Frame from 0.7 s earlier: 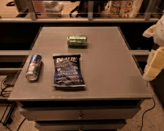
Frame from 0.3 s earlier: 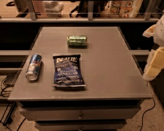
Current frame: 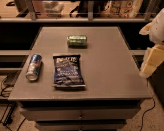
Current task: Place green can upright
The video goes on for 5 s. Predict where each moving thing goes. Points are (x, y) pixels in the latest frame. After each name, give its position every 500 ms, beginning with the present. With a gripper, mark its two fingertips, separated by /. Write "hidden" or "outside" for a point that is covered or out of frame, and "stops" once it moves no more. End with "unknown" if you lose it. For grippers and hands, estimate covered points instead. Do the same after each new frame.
robot gripper: (143, 75)/(140, 33) (136, 66)/(133, 29) (128, 56)/(125, 23) (124, 52)/(122, 20) (116, 53)/(114, 21) (103, 51)/(101, 19) (94, 50)/(91, 19) (91, 50)/(89, 21) (89, 51)/(87, 21) (84, 51)/(82, 23) (80, 52)/(79, 25)

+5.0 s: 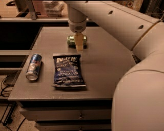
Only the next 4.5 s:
green can: (77, 41) (77, 41) (77, 41) (78, 41) (81, 39) (83, 36) (85, 35) (87, 38) (89, 41) (90, 46)
robot gripper: (80, 52)/(79, 25) (79, 53)/(78, 27) (78, 54)/(77, 29) (77, 50)/(76, 35) (78, 46)/(78, 35) (80, 43)/(80, 31) (80, 40)/(82, 29) (82, 42)/(85, 31) (84, 44)/(87, 34) (84, 47)/(87, 37)

